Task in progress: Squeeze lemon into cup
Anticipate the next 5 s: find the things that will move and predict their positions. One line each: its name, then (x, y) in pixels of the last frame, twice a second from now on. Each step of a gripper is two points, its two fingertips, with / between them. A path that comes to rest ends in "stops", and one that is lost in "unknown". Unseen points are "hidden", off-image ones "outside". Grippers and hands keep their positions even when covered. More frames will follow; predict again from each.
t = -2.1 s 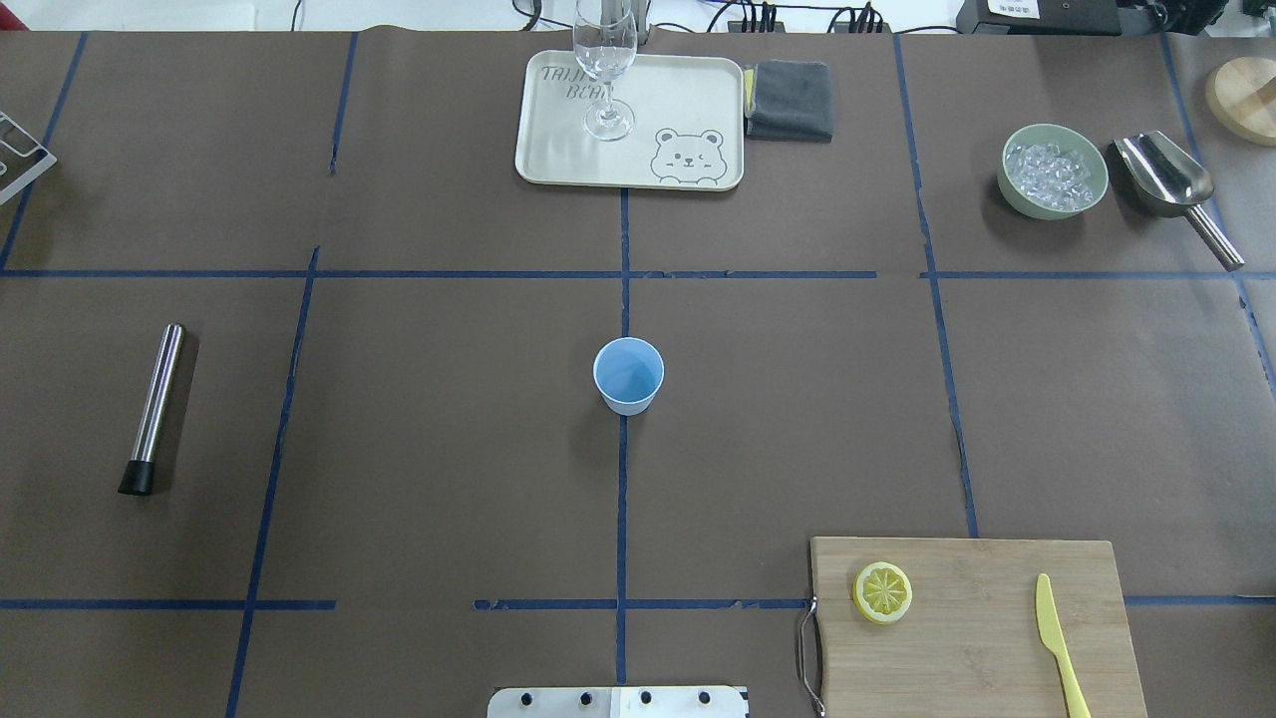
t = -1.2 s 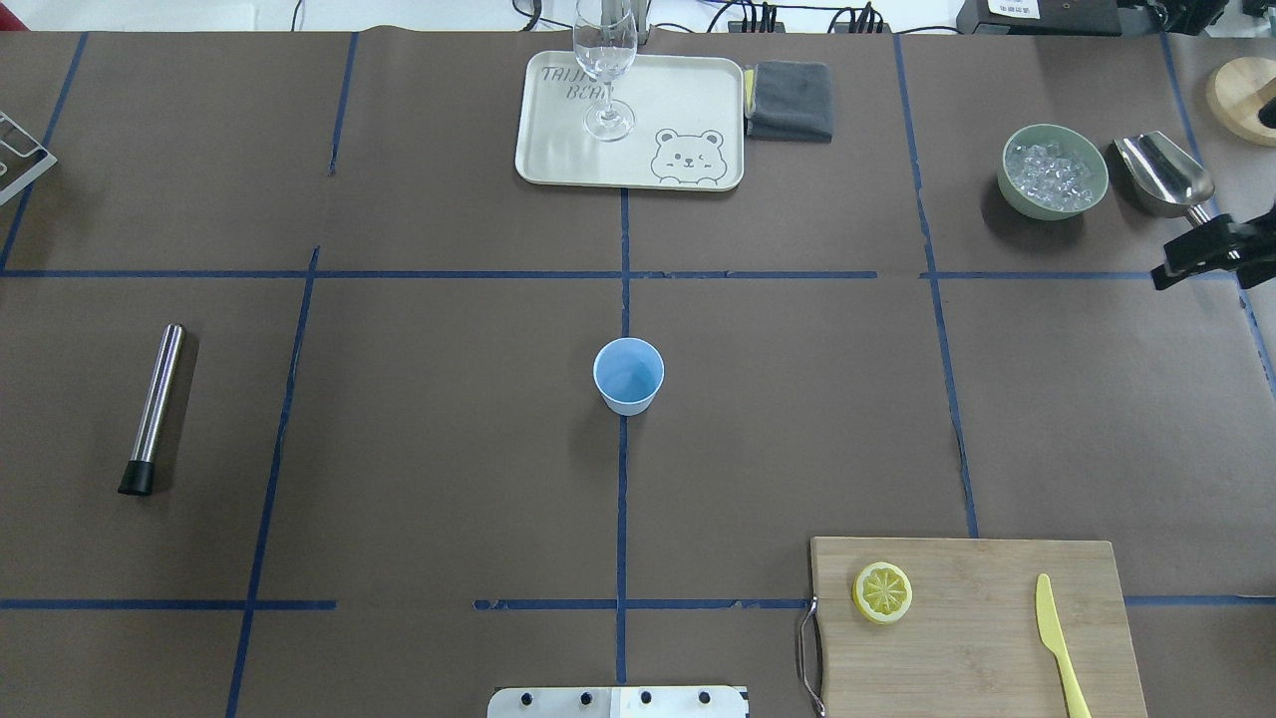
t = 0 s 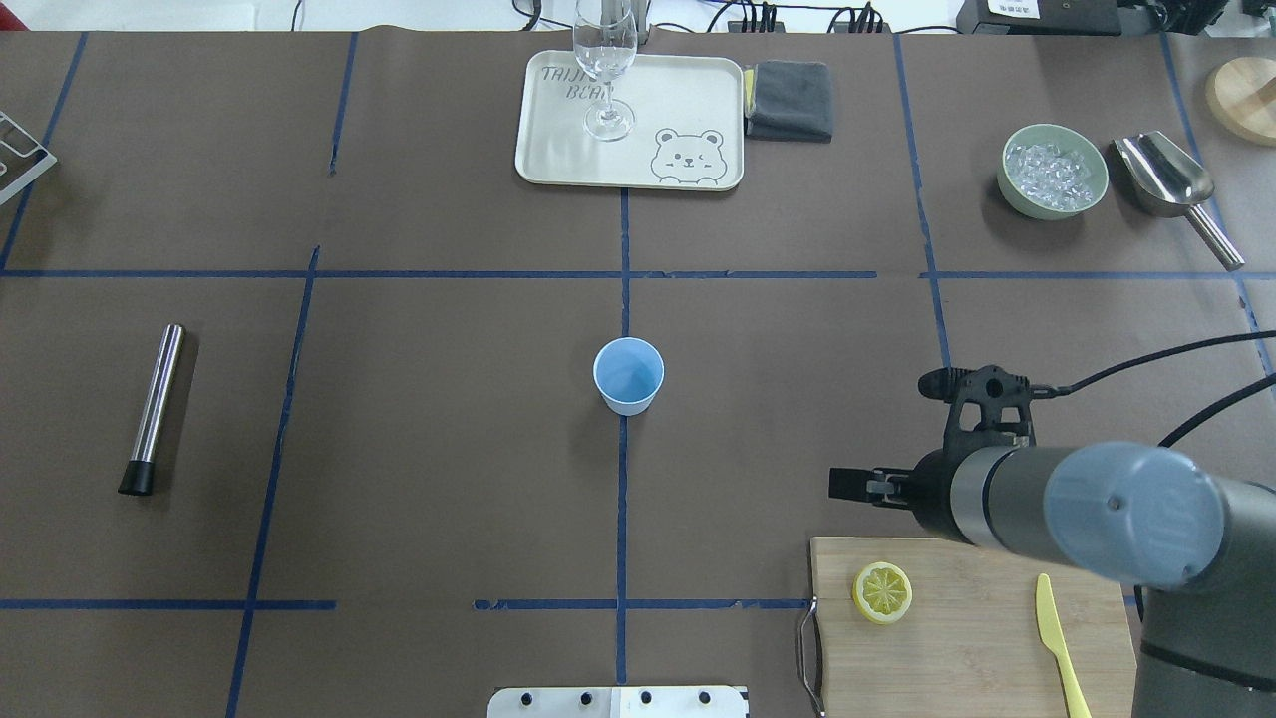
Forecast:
robot's right gripper: (834, 490)/(913, 497) (811, 550)/(889, 553) (832, 554)/(911, 557) (842, 562)/(920, 564) (837, 568)/(915, 570) (837, 574)/(915, 576) (835, 576)/(913, 577) (828, 587)/(901, 589) (832, 586)/(905, 587) (836, 585)/(907, 586) (844, 584)/(897, 585)

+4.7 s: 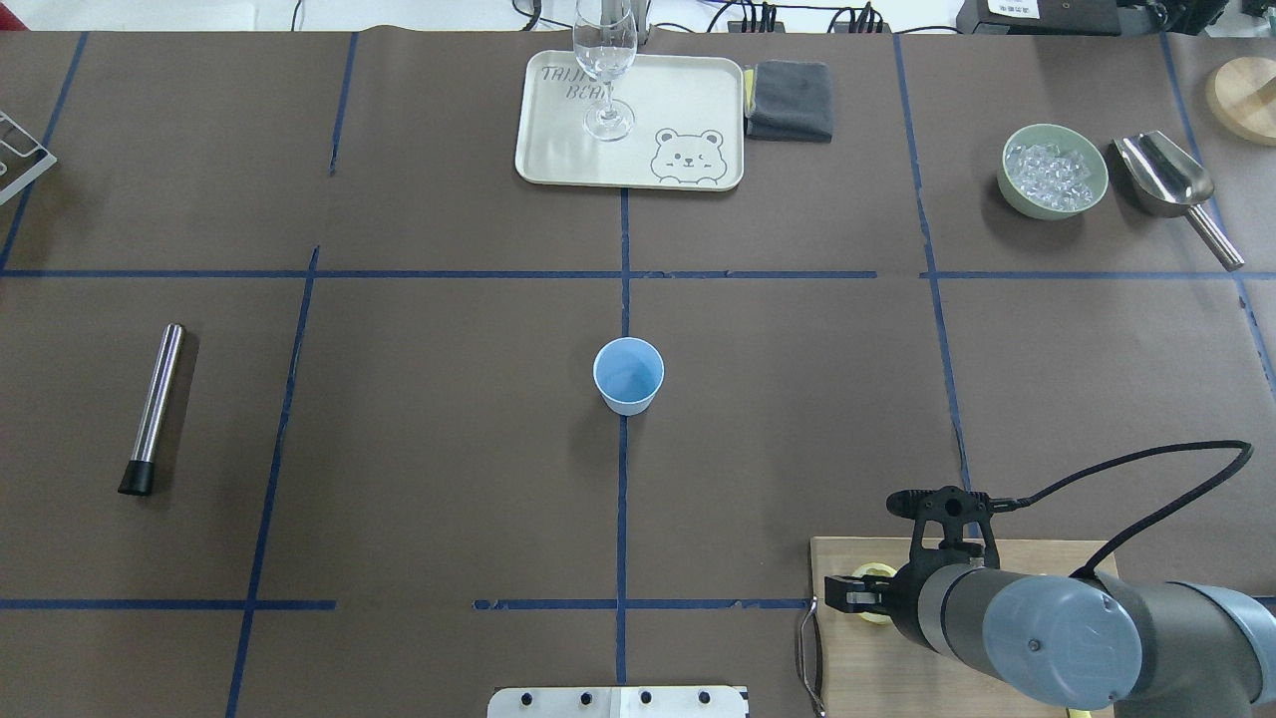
lemon slice: (875, 590) (873, 588) (873, 585) (870, 573) (857, 536) (844, 500) (796, 464) (733, 417) (665, 367) (630, 353) (628, 372)
lemon slice: (875, 592) (873, 592) (873, 589) (872, 580) (868, 556) (863, 532) (861, 521) (861, 521) hidden hidden (861, 521)
robot's right gripper: (838, 584)/(905, 586) (844, 583)/(896, 584) (845, 581)/(897, 582) (849, 574)/(902, 576) (851, 557)/(904, 560) (843, 496)/(892, 505) (772, 449)/(825, 460) (687, 378)/(739, 390) (622, 322)/(672, 335) (607, 334)/(657, 346) (602, 348)/(655, 359)

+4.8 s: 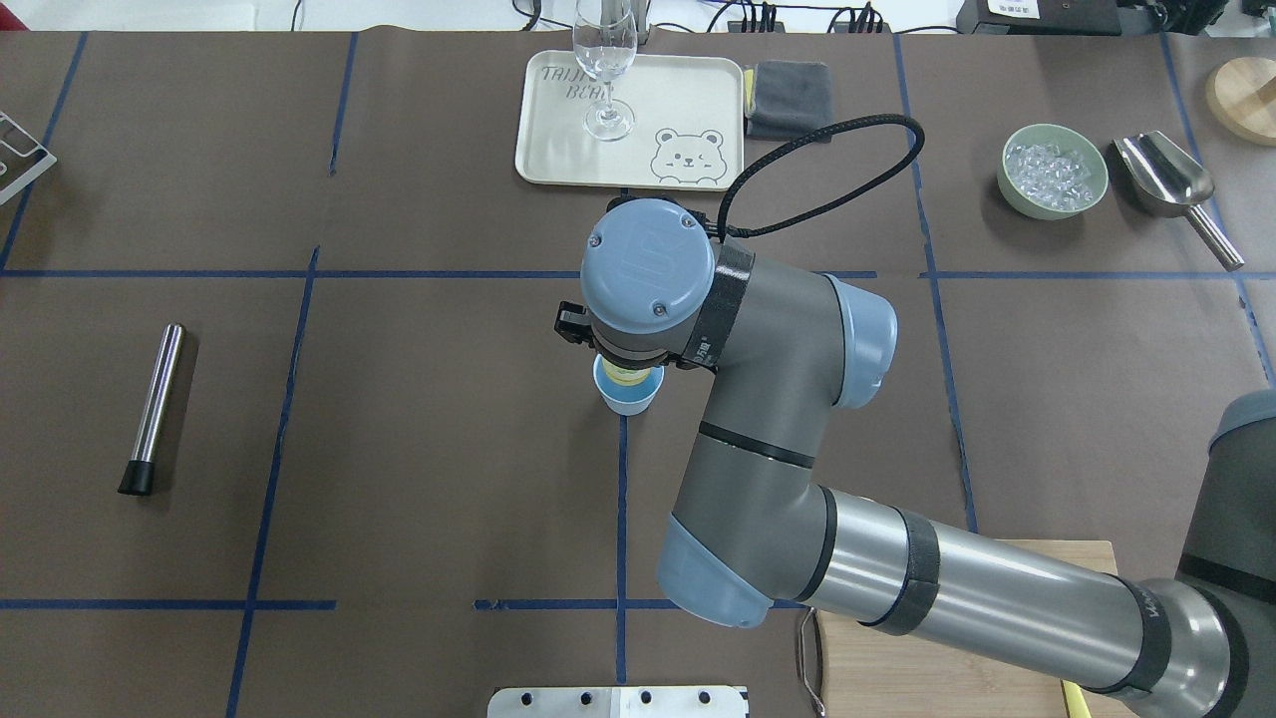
steel muddler with black tip: (154, 409) (154, 409) (154, 409) (154, 409) (154, 409) (154, 409) (154, 409) (154, 409) (155, 409) (161, 406) (172, 387)
robot's left gripper: outside outside outside outside/(76, 268) (41, 298)/(123, 296) (84, 350)/(164, 349) (100, 366)/(176, 366) (123, 378)/(196, 380) (135, 386)/(194, 388) (155, 391)/(177, 391) (170, 365)/(192, 366)
robot's right gripper: (603, 346)/(654, 357) (601, 348)/(660, 361) (596, 344)/(675, 360) (698, 298)/(782, 305) (894, 222)/(981, 215) (1063, 195)/(1144, 182) (1108, 194)/(1187, 180) stops

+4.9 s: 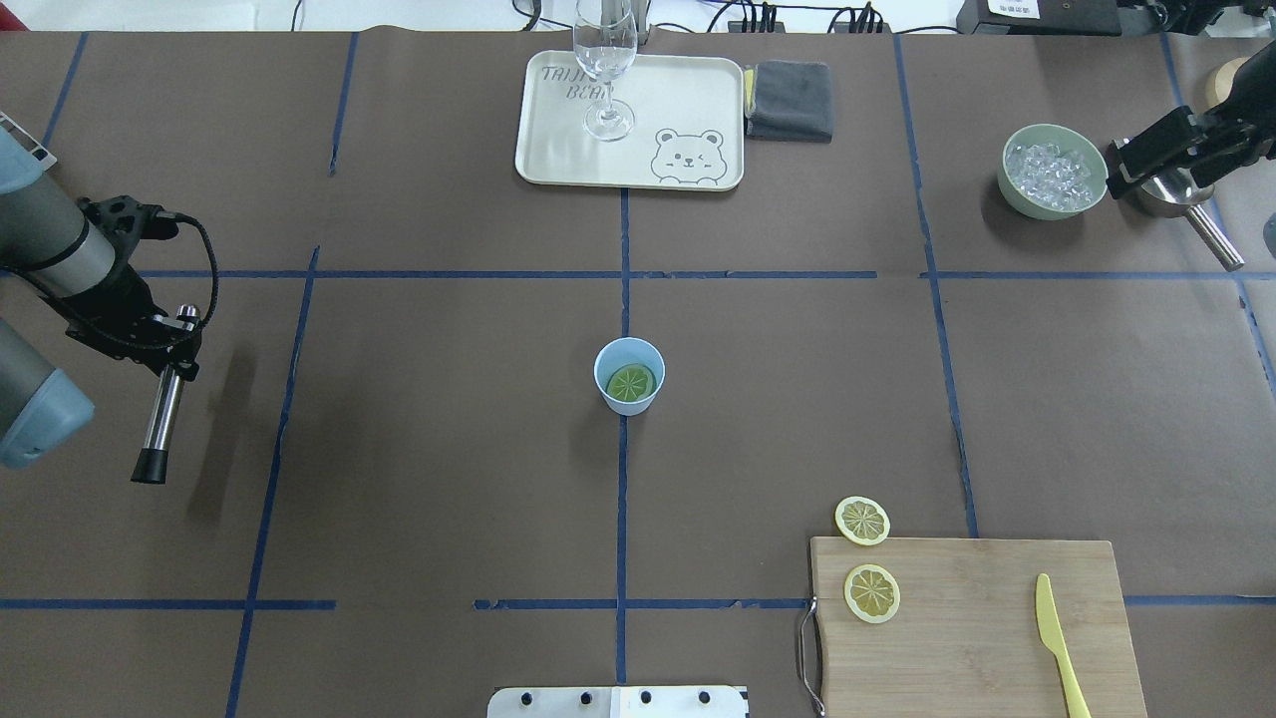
steel muddler with black tip: (168, 395) (195, 344) (265, 208) (366, 117) (426, 96) (507, 153) (589, 220) (618, 259) (624, 288) (628, 311) (628, 325)
robot's left gripper: (167, 371)/(189, 372) (210, 275)/(234, 279) (278, 165)/(305, 168) (353, 95)/(381, 100) (412, 68)/(442, 74) (519, 147)/(548, 152) (591, 200)/(619, 209) (615, 235)/(642, 245) (619, 272)/(646, 282) (619, 284)/(645, 293) (619, 302)/(644, 312)
robot's right gripper: (1112, 191)/(1190, 180) (1114, 189)/(1192, 179) (1114, 191)/(1192, 182) (1120, 195)/(1199, 187) (1180, 201)/(1261, 197) (1220, 209)/outside (1234, 220)/outside stops

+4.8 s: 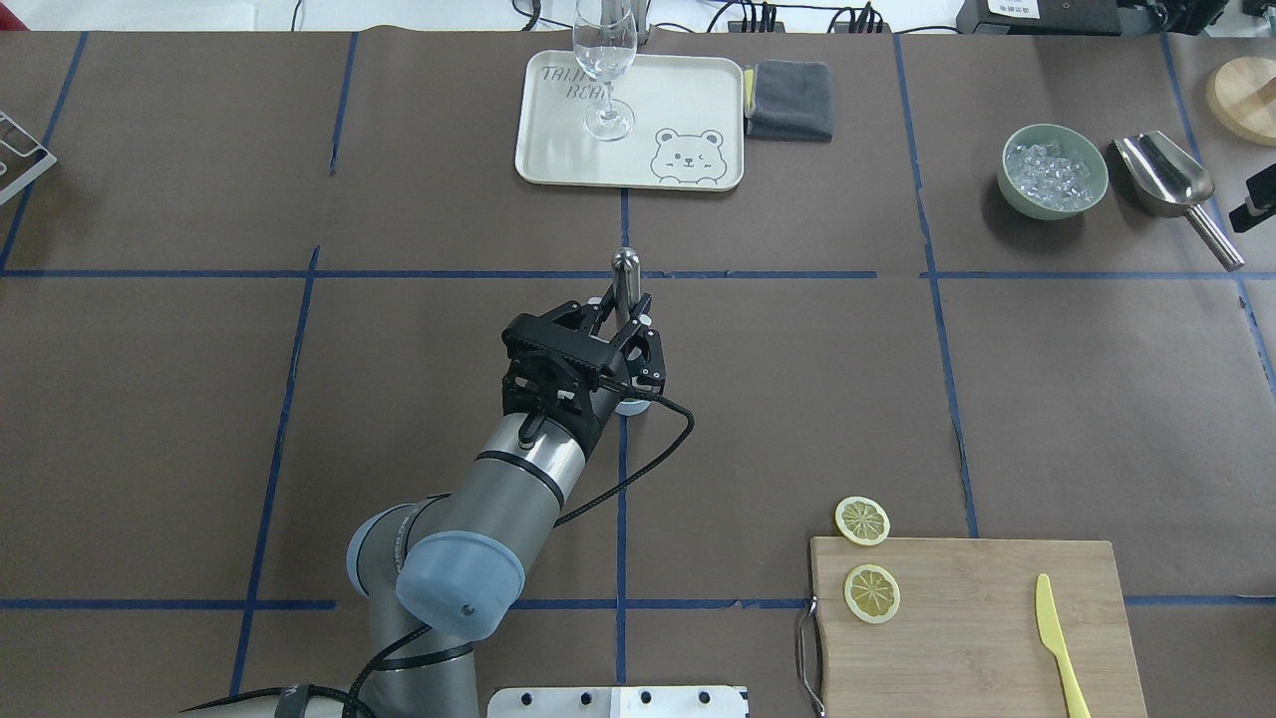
steel muddler with black tip: (628, 317) (628, 335) (628, 321) (628, 303) (626, 228) (562, 135) (480, 77) (317, 169) (152, 265) (64, 331) (52, 365)
robot's left gripper: (619, 293)/(643, 302) (619, 313)/(643, 323) (621, 316)/(645, 326) (622, 274)/(649, 284) (621, 195)/(650, 207) (551, 102)/(579, 117) (404, 23)/(428, 42) (238, 90)/(259, 105) (98, 227)/(120, 236) (52, 310)/(78, 314) (73, 351)/(100, 353)
robot's right gripper: (1235, 225)/outside (1235, 225)/outside (1235, 223)/outside (1242, 218)/outside (1244, 216)/outside (1245, 216)/outside (1244, 212)/outside (1241, 209)/outside (1245, 215)/outside (1253, 233)/outside outside

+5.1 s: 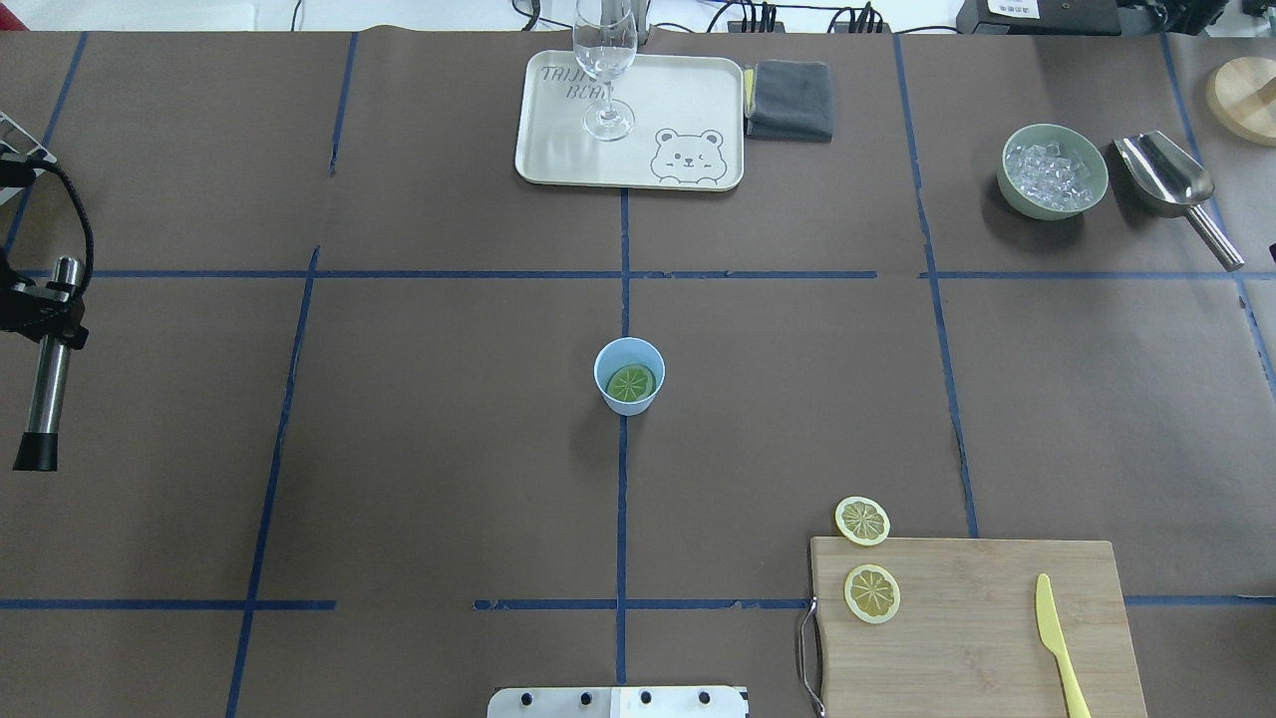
steel muddler with black tip: (52, 365) (153, 381) (197, 393) (217, 393) (225, 397) (230, 397) stops
robot's left gripper: (82, 353)/(109, 355) (156, 358)/(180, 360) (206, 371)/(229, 375) (222, 374)/(244, 377) (221, 376)/(245, 377) (219, 371)/(257, 373) (211, 332)/(287, 333) (135, 193)/(215, 197) outside/(4, 140) outside outside

